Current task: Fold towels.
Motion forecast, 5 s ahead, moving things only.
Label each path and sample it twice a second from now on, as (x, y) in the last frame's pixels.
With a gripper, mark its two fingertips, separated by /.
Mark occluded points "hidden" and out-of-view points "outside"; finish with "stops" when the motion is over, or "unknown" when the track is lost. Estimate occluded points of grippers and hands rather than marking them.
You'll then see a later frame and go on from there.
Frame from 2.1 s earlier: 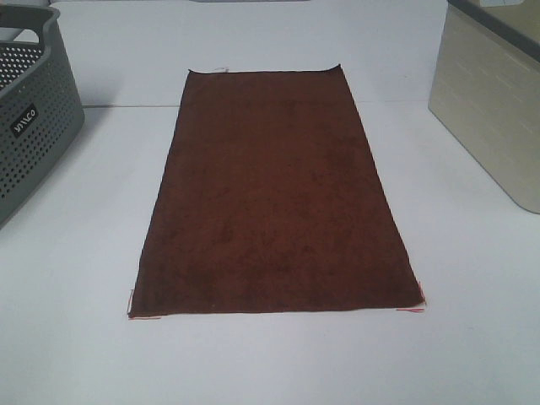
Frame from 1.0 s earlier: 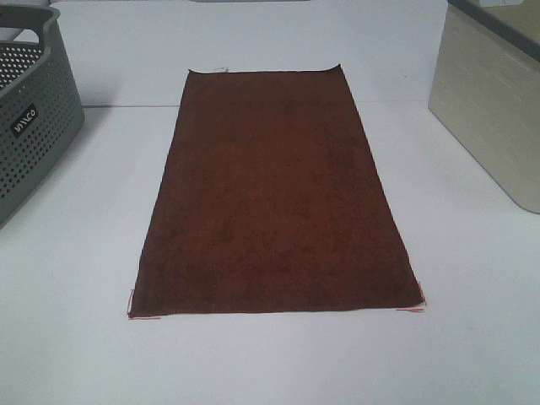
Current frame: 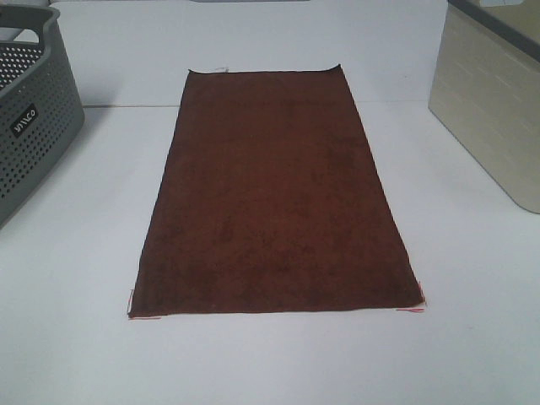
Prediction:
left gripper: outside outside outside outside outside (24, 240)/(3, 261) (82, 260)/(47, 282) (113, 275)/(84, 295) (143, 267)/(119, 287) (148, 270)/(130, 286) (148, 274)/(137, 286)
right gripper: outside outside outside outside outside outside (449, 251)/(519, 267) (416, 252)/(476, 266) (390, 260)/(442, 276) (388, 267)/(425, 280) (390, 273)/(411, 282)

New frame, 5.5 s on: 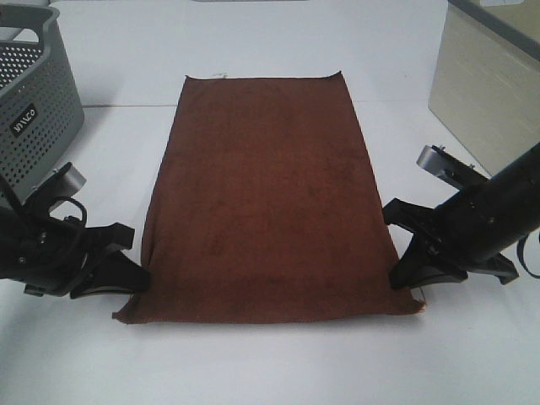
brown towel: (267, 212) (265, 244) (262, 224) (262, 186) (261, 167) (262, 153) (262, 141) (263, 144) (263, 147) stops
left gripper: (149, 279)/(145, 286) (119, 336)/(115, 344) (121, 307)/(116, 316) (137, 193)/(133, 200) (159, 122)/(154, 128) (169, 95)/(165, 101) (172, 84)/(169, 89) (182, 96)/(164, 102) (193, 107)/(159, 115) (196, 122)/(149, 132) (172, 152)/(119, 161)
right gripper: (391, 279)/(397, 285) (414, 334)/(420, 341) (404, 283)/(410, 289) (376, 178)/(381, 183) (360, 125)/(365, 130) (353, 102)/(358, 107) (348, 89)/(353, 93) (341, 103)/(360, 111) (334, 118)/(368, 128) (330, 130)/(375, 144) (337, 137)/(381, 152)

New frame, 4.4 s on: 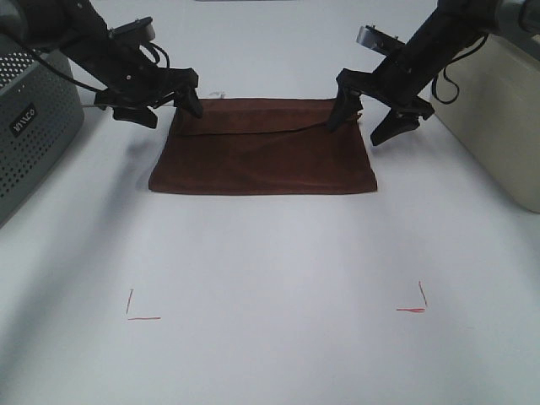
brown towel: (263, 149) (263, 149) (263, 149) (263, 149) (263, 150) (265, 160) (271, 192) (267, 202) (266, 181) (261, 172) (260, 170)
left gripper: (201, 116)/(155, 126) (177, 146)/(125, 155) (178, 156)/(130, 167) (185, 166)/(154, 176) (171, 173)/(165, 171) (164, 176)/(159, 174) (160, 217)/(154, 214) (144, 224)/(139, 222) (153, 179)/(148, 178) (162, 159)/(156, 158) (171, 155)/(154, 159)
right gripper: (329, 129)/(374, 143) (335, 135)/(380, 150) (340, 150)/(385, 163) (340, 165)/(370, 175) (350, 177)/(357, 174) (362, 186)/(368, 184) (382, 217)/(388, 215) (388, 226)/(394, 224) (380, 185)/(386, 182) (364, 165)/(370, 163) (354, 156)/(373, 160)

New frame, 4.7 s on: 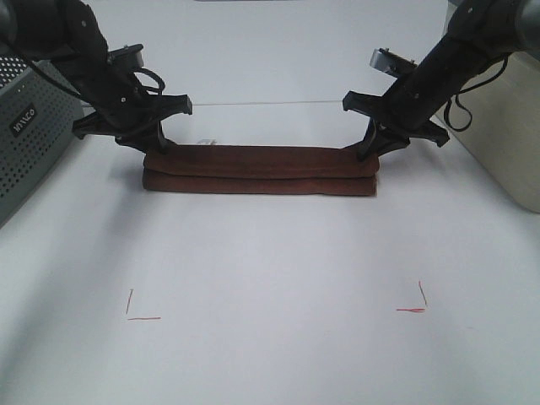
brown towel: (260, 170) (260, 170) (260, 171) (247, 171) (232, 171) (218, 158) (248, 163) (262, 171) stops
left gripper: (165, 152)/(159, 152) (174, 157)/(152, 162) (184, 162)/(144, 172) (167, 158)/(140, 164) (145, 153)/(136, 153) (155, 100)/(149, 98) (243, 112)/(237, 112) (303, 97)/(273, 119) (243, 42)/(209, 61) (224, 38)/(189, 56) (214, 43)/(178, 58)
right gripper: (359, 159)/(365, 157) (351, 155)/(377, 161) (343, 151)/(388, 166) (342, 151)/(390, 166) (343, 152)/(391, 166) (345, 139)/(394, 154) (349, 128)/(399, 143) (350, 128)/(401, 143) (290, 97)/(334, 126) (261, 114)/(299, 145) (245, 135)/(278, 166)

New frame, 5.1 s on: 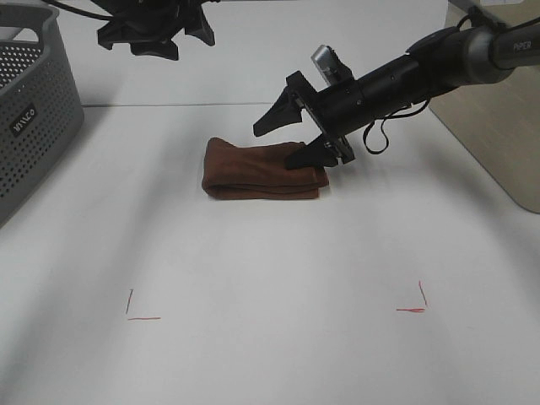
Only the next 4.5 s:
left gripper: (213, 44)/(177, 59) (175, 41)/(133, 48) (148, 39)/(101, 40) outside outside outside outside outside outside outside
right gripper: (256, 133)/(287, 165) (295, 109)/(337, 133) (344, 72)/(399, 88) (419, 17)/(476, 47) outside outside outside outside outside outside

